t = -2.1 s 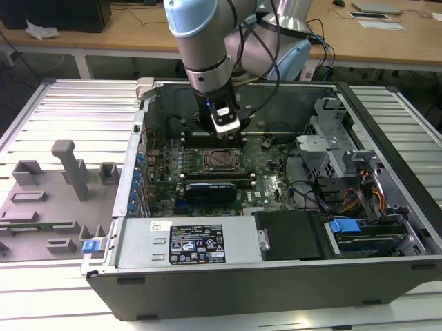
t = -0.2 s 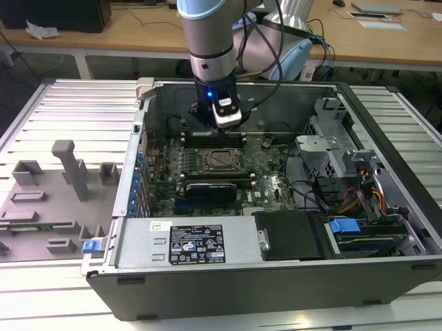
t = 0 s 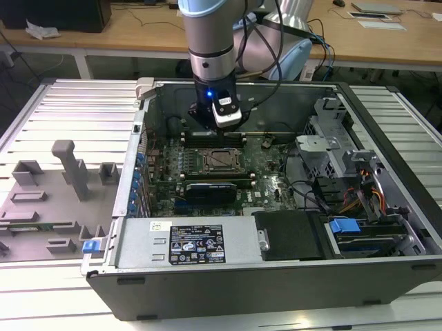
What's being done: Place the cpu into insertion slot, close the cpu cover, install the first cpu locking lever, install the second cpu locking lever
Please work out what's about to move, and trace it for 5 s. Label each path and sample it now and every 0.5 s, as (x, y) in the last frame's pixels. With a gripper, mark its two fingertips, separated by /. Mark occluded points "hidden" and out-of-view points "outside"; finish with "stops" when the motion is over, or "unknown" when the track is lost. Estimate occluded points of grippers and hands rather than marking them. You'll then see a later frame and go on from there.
gripper: (223, 142)/(223, 142) (221, 145)/(221, 145) (221, 147)/(221, 147) (219, 151)/(219, 151) (220, 154)/(219, 154) (220, 154)/(220, 154) (223, 154)/(223, 154) stops

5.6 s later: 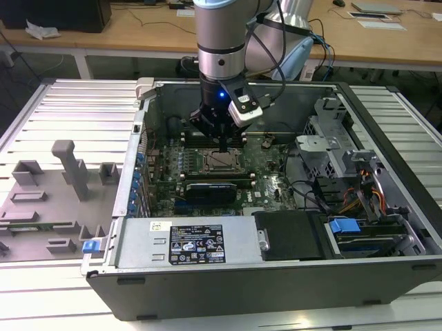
gripper: (224, 150)/(224, 150) (224, 149)/(224, 149) (224, 147)/(224, 147) (224, 151)/(223, 151) (224, 158)/(223, 158) (222, 160)/(221, 160) (219, 162)/(218, 162) (216, 165)/(216, 166) (214, 168)/(214, 168) (212, 169)/(212, 169) (210, 168)/(209, 168)

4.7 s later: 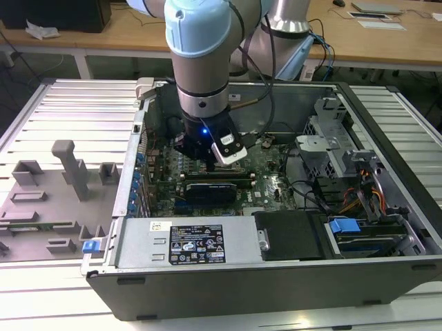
gripper: (212, 169)/(212, 169) (209, 169)/(208, 169) (206, 169)/(206, 169) (204, 170)/(204, 170) (203, 172)/(203, 172) (203, 171)/(202, 171) (203, 170)/(202, 170) (201, 171)/(201, 171) (200, 172)/(200, 172) (200, 172)/(199, 172) (200, 167)/(200, 168)

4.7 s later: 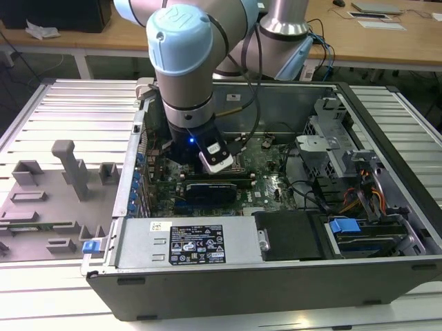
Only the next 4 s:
gripper: (200, 170)/(199, 170) (200, 165)/(200, 165) (206, 166)/(206, 166) (215, 167)/(214, 167) (220, 166)/(220, 166) (222, 163)/(221, 163) (223, 157)/(223, 157) (223, 156)/(223, 156) (223, 154)/(223, 154)

